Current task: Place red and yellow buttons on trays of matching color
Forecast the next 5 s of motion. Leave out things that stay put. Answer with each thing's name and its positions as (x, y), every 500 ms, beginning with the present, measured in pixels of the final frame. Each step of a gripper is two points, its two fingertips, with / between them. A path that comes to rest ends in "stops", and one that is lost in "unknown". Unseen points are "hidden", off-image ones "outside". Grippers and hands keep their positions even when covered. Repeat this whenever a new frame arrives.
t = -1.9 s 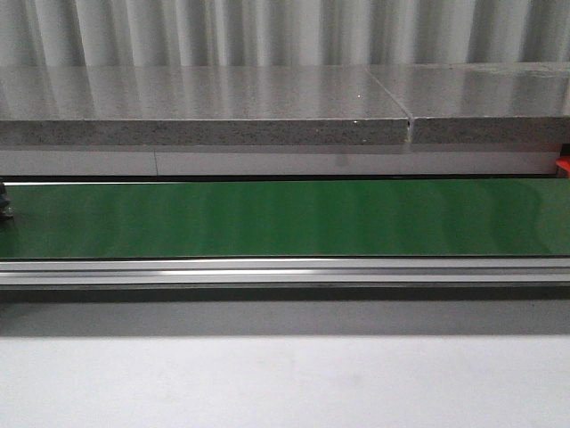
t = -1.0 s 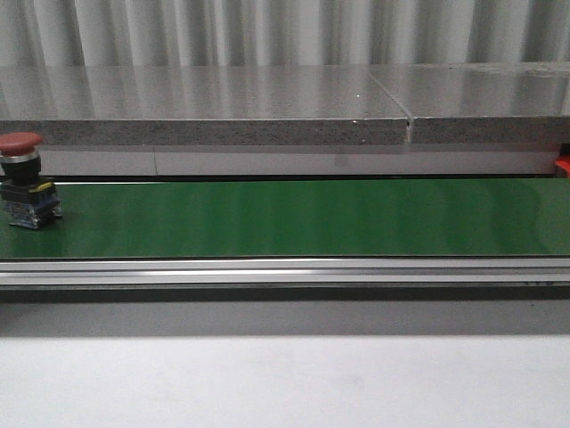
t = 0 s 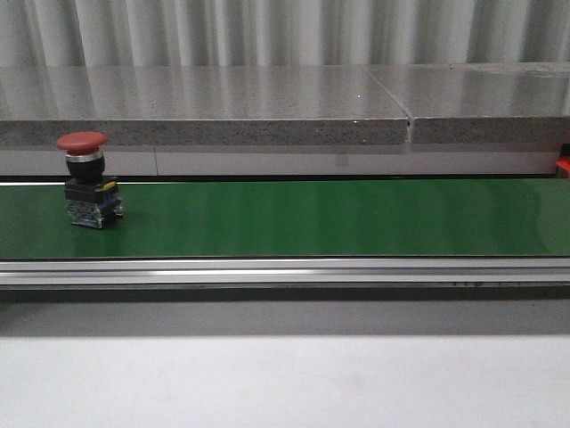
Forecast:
red mushroom push button: (89, 180) (120, 179) (151, 179) (181, 179) (212, 179) (242, 179) (273, 178) (302, 178) (332, 177) (362, 177) (392, 177)
yellow mushroom push button: hidden hidden hidden hidden hidden hidden (4, 185) (14, 184) (37, 183) (66, 182) (94, 182)

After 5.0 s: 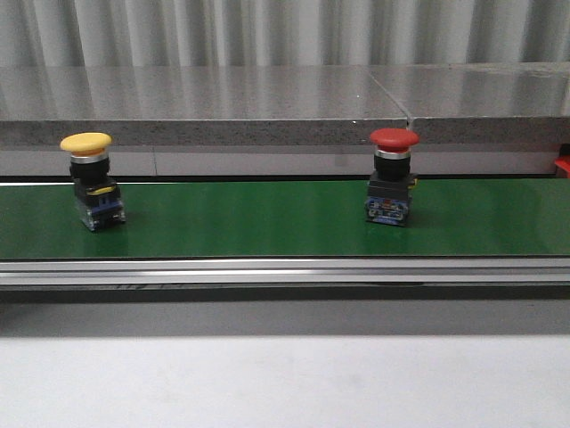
red mushroom push button: (392, 177) (424, 177) (453, 177) (475, 177) (516, 83) hidden hidden hidden hidden hidden hidden
yellow mushroom push button: (94, 182) (126, 181) (155, 181) (183, 180) (217, 180) (245, 180) (277, 179) (307, 179) (336, 179) (368, 178) (395, 178)
robot's right gripper: outside (560, 75)/outside (458, 156)/(505, 156) (453, 166)/(479, 165) (502, 68)/(527, 71) outside outside outside outside outside outside

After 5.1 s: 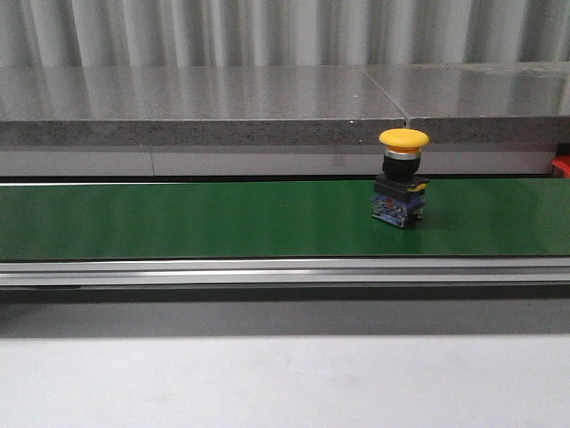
yellow mushroom push button: (400, 178) (434, 177) (467, 177) (501, 177) (535, 165) hidden hidden hidden hidden hidden hidden
robot's right gripper: outside outside (512, 136)/(550, 133) (487, 165)/(527, 158) (494, 168)/(520, 165) outside outside stops

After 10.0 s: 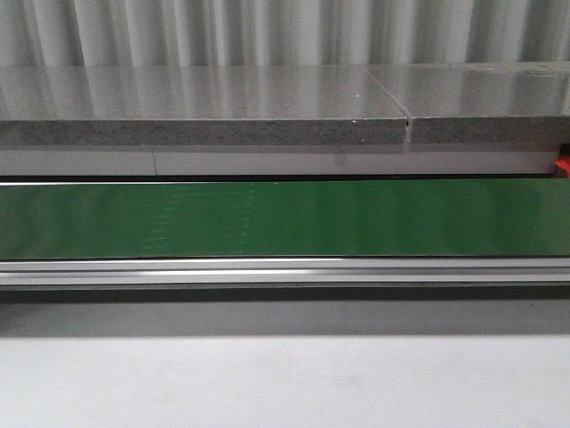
red mushroom push button: hidden hidden hidden hidden hidden hidden hidden (3, 187) (14, 179) (38, 178) (68, 177)

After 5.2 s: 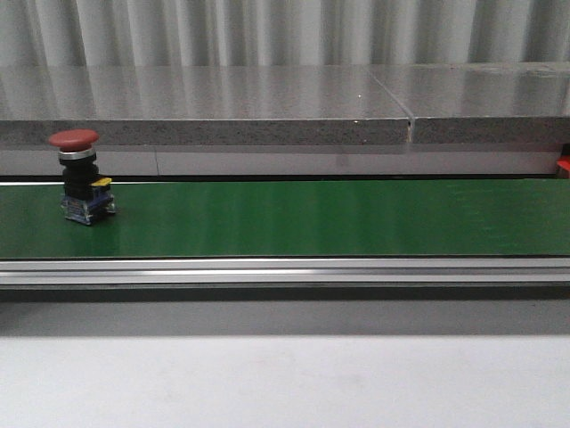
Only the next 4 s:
red mushroom push button: (81, 177) (109, 177) (140, 177) (173, 177) (203, 176) (236, 176) (263, 176) (293, 175) (323, 175)

